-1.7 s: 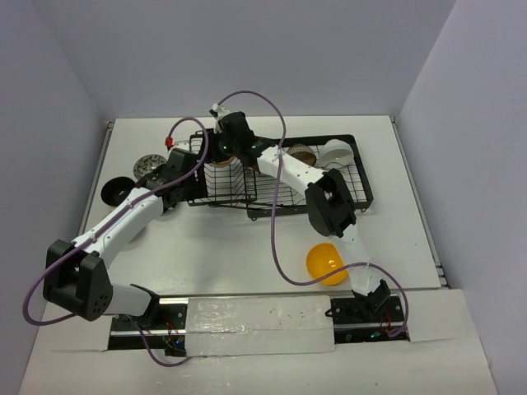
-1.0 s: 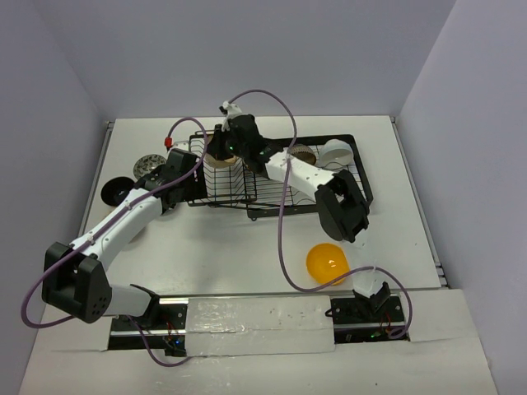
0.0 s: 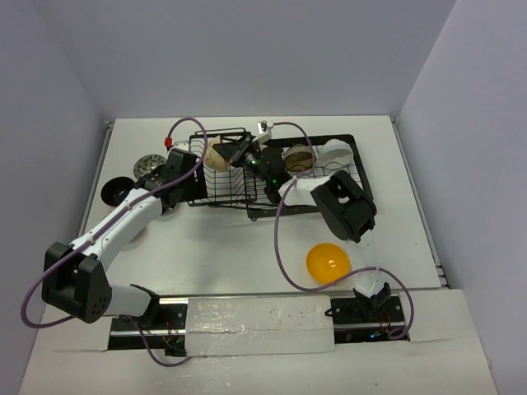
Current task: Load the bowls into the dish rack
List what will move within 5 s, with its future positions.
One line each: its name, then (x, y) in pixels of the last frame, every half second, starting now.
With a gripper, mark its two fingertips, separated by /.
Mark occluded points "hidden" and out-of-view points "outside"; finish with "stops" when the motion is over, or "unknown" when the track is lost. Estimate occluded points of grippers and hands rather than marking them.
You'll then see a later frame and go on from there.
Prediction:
tan floral bowl: (217, 154) (226, 151) (230, 154) (233, 155) (237, 152) (237, 152) (237, 152) (237, 152) (236, 152) (236, 152) hidden
robot's left gripper: (179, 195)/(202, 192) (179, 195)/(202, 192) (180, 195)/(203, 192) (180, 195)/(204, 192) (180, 195)/(204, 192) (180, 195)/(204, 192) (178, 195)/(204, 192) (177, 195)/(203, 191) (175, 195)/(201, 190) (171, 193)/(197, 188) (167, 185)/(195, 180)
robot's right gripper: (215, 144)/(215, 144) (228, 140)/(229, 140) (231, 147)/(232, 147) (242, 147)/(245, 148) (245, 147)/(250, 148) (246, 147)/(256, 149) (256, 147)/(268, 147) (250, 190)/(264, 182) (256, 207)/(270, 200) (251, 209)/(265, 202) (234, 194)/(247, 184)

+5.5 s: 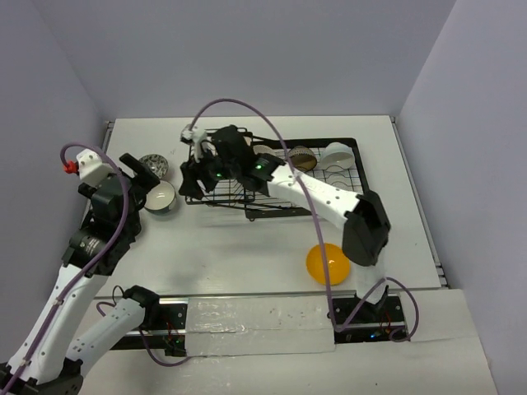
teal bowl with white interior: (161, 199) (161, 199) (161, 199) (161, 199) (161, 199) (161, 199) hidden hidden (170, 201) (176, 219) (182, 236)
robot's left gripper: (120, 181)/(146, 163) (107, 194)/(129, 172) (108, 196)/(131, 173) (111, 194)/(134, 172) (114, 192)/(138, 171) (120, 190)/(145, 171) stops
robot's right gripper: (179, 193)/(190, 179) (165, 217)/(174, 202) (154, 220)/(165, 198) (153, 229)/(164, 206) (153, 229)/(163, 206) (153, 225)/(165, 202) (151, 232)/(159, 208) (156, 224)/(160, 211) (163, 220)/(164, 217) (167, 228)/(167, 226) (176, 251)/(177, 250)

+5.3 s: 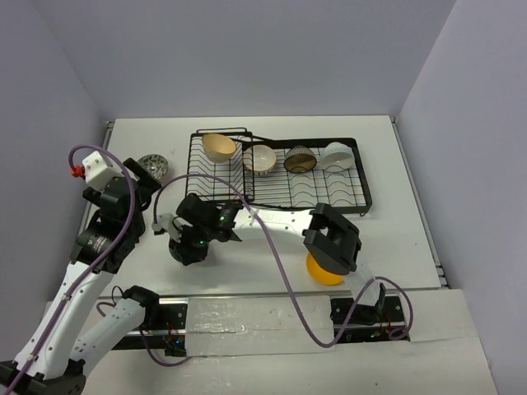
teal bowl with white interior: (186, 247) (219, 223) (251, 198) (278, 178) (279, 180) (279, 182) (271, 186) (269, 187) stops
robot's left gripper: (122, 188)/(147, 170) (123, 189)/(148, 171) (130, 188)/(156, 172) (138, 188)/(165, 175) (140, 189)/(167, 177) stops
robot's right gripper: (184, 264)/(184, 262) (193, 274)/(193, 272) (229, 218)/(230, 216) (270, 186)/(272, 185) (268, 185)/(269, 184) (264, 187)/(266, 187) (255, 193)/(257, 192) (252, 195)/(258, 192) (248, 197)/(257, 192) (248, 193)/(257, 188) (253, 187)/(261, 182)

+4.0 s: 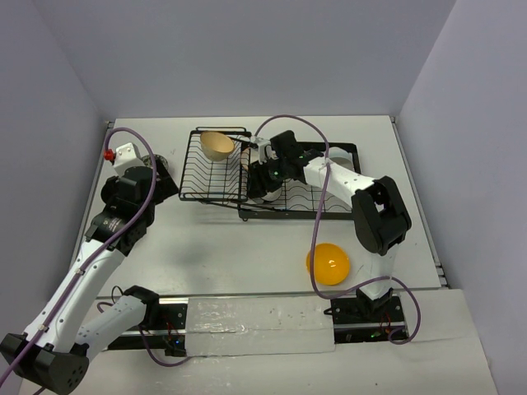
robot's right gripper: (248, 197)/(257, 192) (248, 194)/(257, 189) (252, 188)/(261, 182) (252, 189)/(260, 185) (251, 191)/(258, 187) (256, 185)/(265, 181) (267, 183)/(277, 178) (278, 187)/(289, 183) (272, 190)/(281, 187) (277, 188)/(278, 188) (280, 189)/(281, 189)

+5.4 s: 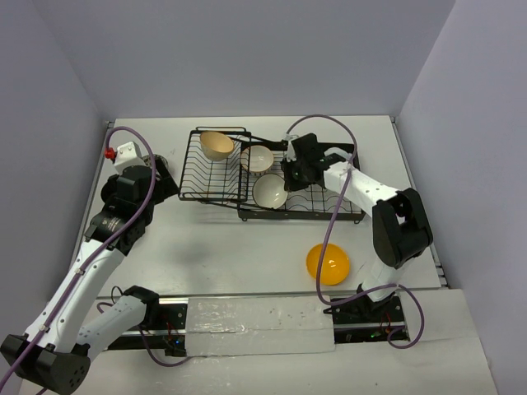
teal bowl with white interior: (270, 192) (270, 192) (269, 192) (267, 192) (265, 192) (263, 192) (262, 191) (258, 189) stops
robot's right gripper: (286, 188)/(286, 188) (281, 186)/(287, 184) (281, 187)/(285, 186) (282, 188)/(283, 188) (279, 189)/(283, 188) (277, 190)/(283, 188) (276, 188)/(278, 188) (266, 195)/(276, 192) (262, 193)/(275, 189) (260, 193)/(274, 189) (264, 181)/(280, 176)

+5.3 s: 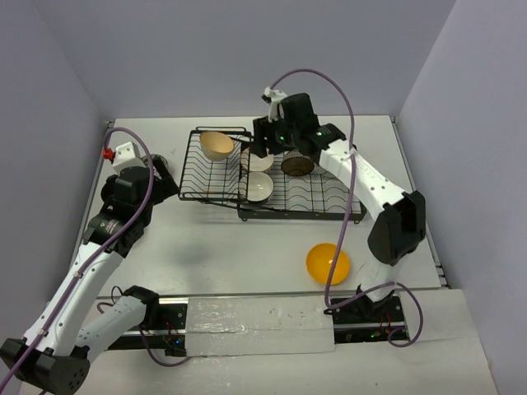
tan floral bowl: (217, 146) (217, 146) (217, 146) (219, 145) (225, 148) (234, 152) (262, 162) (290, 177) (293, 188) (292, 185) (291, 183)
robot's left gripper: (144, 188)/(171, 176) (152, 189)/(179, 178) (157, 191)/(184, 182) (161, 192)/(187, 184) (162, 193)/(188, 184) (165, 192)/(191, 184) (172, 192)/(198, 186) (182, 194)/(209, 190) stops
robot's right gripper: (250, 151)/(266, 145) (208, 157)/(221, 150) (202, 159)/(213, 153) (208, 154)/(210, 153) (208, 151)/(209, 151) (218, 157)/(219, 157) (254, 161)/(255, 160) (291, 178)/(292, 178) (287, 188)/(287, 188) (285, 186)/(292, 188) (287, 175)/(295, 177)

